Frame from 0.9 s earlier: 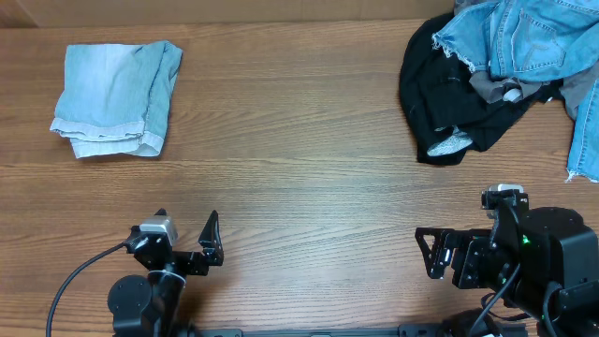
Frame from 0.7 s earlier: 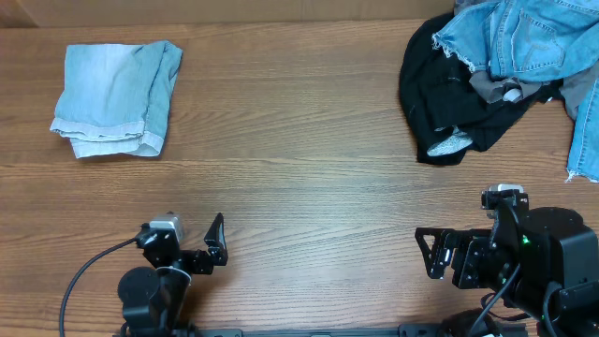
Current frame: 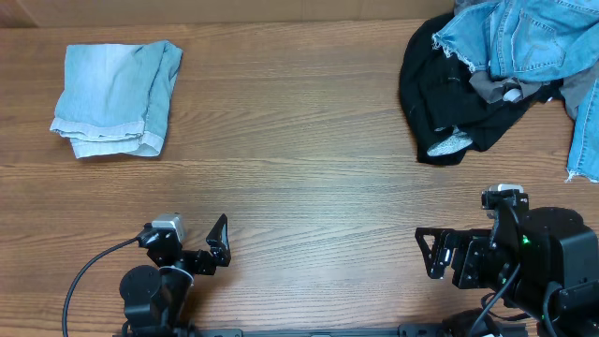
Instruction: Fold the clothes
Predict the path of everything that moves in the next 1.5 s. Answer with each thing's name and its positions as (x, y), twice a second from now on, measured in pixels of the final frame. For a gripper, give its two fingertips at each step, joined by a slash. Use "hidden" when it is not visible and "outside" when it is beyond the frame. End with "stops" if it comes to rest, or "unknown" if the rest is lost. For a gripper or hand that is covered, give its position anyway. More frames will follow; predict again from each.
robot's right gripper: (418, 234)/(468, 233) (416, 203)/(468, 192) (401, 209)/(447, 194) (396, 208)/(440, 193)

